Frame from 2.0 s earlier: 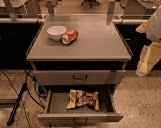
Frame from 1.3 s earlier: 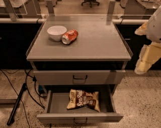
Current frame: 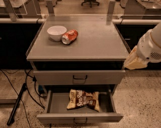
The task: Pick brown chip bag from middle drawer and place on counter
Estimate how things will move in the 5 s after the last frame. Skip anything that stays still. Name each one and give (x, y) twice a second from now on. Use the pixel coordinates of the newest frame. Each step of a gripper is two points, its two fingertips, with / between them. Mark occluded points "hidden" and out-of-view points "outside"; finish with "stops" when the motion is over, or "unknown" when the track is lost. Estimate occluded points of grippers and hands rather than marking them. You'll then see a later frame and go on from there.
robot gripper: (125, 66)/(125, 63) (119, 77)/(119, 75) (116, 81)/(116, 79) (114, 83)/(114, 81) (110, 88)/(111, 86) (108, 92)/(108, 90) (104, 98)/(105, 96) (103, 99)/(104, 98) (101, 100)/(101, 98) (97, 101)/(98, 99) (94, 102)/(94, 100)

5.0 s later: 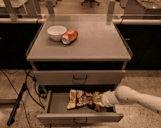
brown chip bag: (84, 100) (84, 100) (84, 100) (84, 100) (84, 100) (83, 100) (83, 101) (84, 101) (85, 98) (87, 95) (88, 92)
robot gripper: (94, 102)/(94, 100) (90, 109)/(93, 94) (89, 111)/(93, 91) (88, 111)/(93, 91) (88, 111)/(92, 92) (88, 110)/(92, 94) (88, 105)/(91, 95) (88, 104)/(91, 96) (91, 100)/(93, 92) (93, 96)/(95, 89) (94, 93)/(97, 86)

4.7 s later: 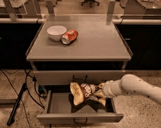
brown chip bag: (87, 94) (88, 92) (88, 89) (89, 84) (88, 74) (86, 67) (83, 58) (81, 48) (82, 41) (83, 39) (85, 38)
robot gripper: (94, 94)/(96, 88) (95, 92)/(97, 85) (96, 89)/(98, 82) (97, 84)/(100, 76) (96, 74)/(100, 64) (94, 66)/(98, 56) (91, 57)/(94, 48) (89, 47)/(92, 39) (90, 40)/(92, 32) (91, 40)/(93, 33) (92, 41)/(95, 34)

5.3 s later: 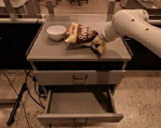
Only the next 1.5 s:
robot gripper: (92, 41)/(95, 35) (92, 46)/(96, 33) (91, 50)/(97, 31) (90, 52)/(98, 30)

